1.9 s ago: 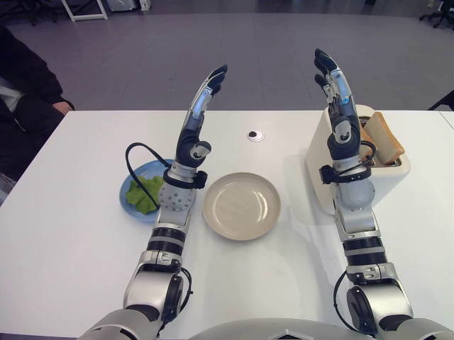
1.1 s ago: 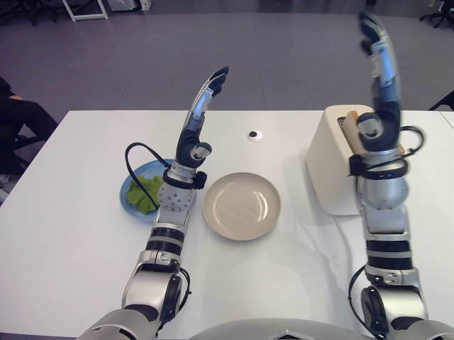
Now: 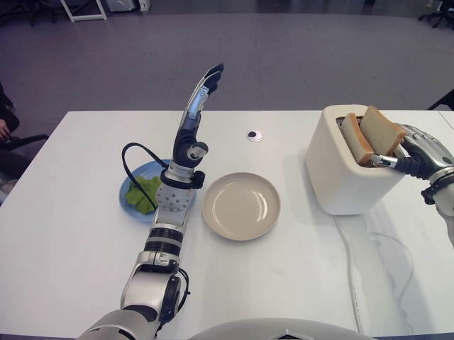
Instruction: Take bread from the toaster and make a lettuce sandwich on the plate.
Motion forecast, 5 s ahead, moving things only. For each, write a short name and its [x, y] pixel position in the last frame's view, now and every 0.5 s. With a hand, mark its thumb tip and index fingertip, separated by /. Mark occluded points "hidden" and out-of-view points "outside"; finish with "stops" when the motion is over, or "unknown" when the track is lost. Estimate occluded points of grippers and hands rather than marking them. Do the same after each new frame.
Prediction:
slice of white bread: [379, 137] [375, 137] [403, 86] [299, 110] [275, 148] [250, 187] [236, 210] stops
green lettuce leaf: [152, 192] [152, 192] [152, 192] [152, 192] [152, 192] [152, 193] [157, 187] [180, 167] [234, 191] [239, 205] [236, 207]
left robot hand: [205, 148]/[223, 64] [204, 148]/[221, 64] [192, 147]/[206, 62] [182, 154]/[173, 102] [173, 171]/[171, 128] [164, 187]/[169, 155] [163, 192]/[172, 163] [189, 174]/[199, 138] [234, 203]/[253, 172] [241, 228]/[256, 189] [233, 233]/[255, 193]
right robot hand: [371, 159]/[395, 126] [377, 142]/[387, 108] [422, 74]/[441, 60] [321, 96]/[332, 75] [295, 134]/[298, 112] [268, 172]/[263, 149] [257, 186]/[247, 161] [280, 160]/[264, 125] [295, 146]/[275, 107] [303, 142]/[282, 100] [330, 126]/[333, 75]

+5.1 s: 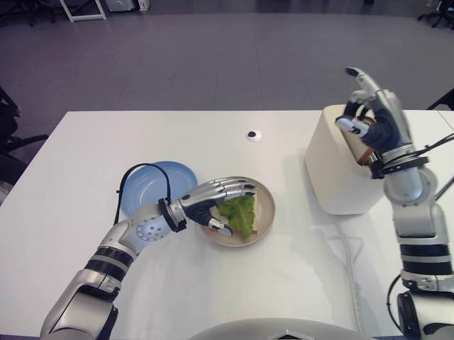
slice of white bread: [354, 143] [353, 144] [353, 143] [358, 136] [365, 102] [294, 135] [252, 179] [234, 203] stops
left robot hand: [231, 234]/[255, 193] [229, 220]/[252, 177] [229, 217]/[249, 175] [229, 216]/[248, 173] [226, 213]/[245, 169] [149, 193]/[196, 120] [163, 220]/[216, 165] [194, 244]/[241, 208] [207, 240]/[244, 207] [217, 242]/[239, 216] [195, 282]/[212, 271]
right robot hand: [336, 122]/[345, 69] [351, 149]/[371, 113] [346, 151]/[359, 115] [358, 130]/[369, 111] [377, 87]/[389, 72] [306, 118]/[313, 103] [260, 161]/[263, 148] [249, 173]/[250, 160] [273, 144]/[272, 126] [280, 145]/[281, 120] [287, 252]/[272, 239]

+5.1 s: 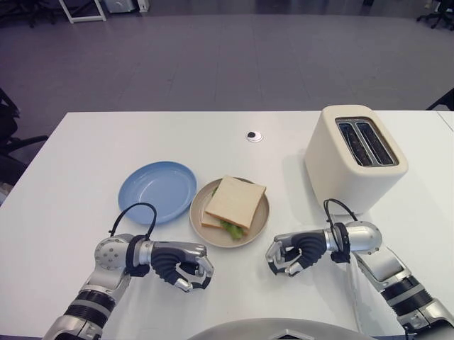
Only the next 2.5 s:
slice of white bread: [227, 210] [239, 189] [237, 181] [235, 174] stops
slice of white bread: [236, 201] [250, 183] [247, 175] [243, 166] stops
green lettuce leaf: [229, 210] [241, 190] [239, 182] [236, 174] stops
beige plate: [230, 212] [243, 191] [240, 183] [236, 174] stops
left robot hand: [190, 290]/[207, 282] [216, 237]/[224, 229] [181, 199]/[199, 153] [145, 160]/[174, 76] [177, 148]/[204, 63] [199, 142]/[233, 55]
right robot hand: [288, 273]/[270, 263] [260, 242]/[250, 233] [305, 187]/[279, 140] [350, 132]/[308, 47] [348, 132]/[323, 47] [348, 144]/[320, 53]

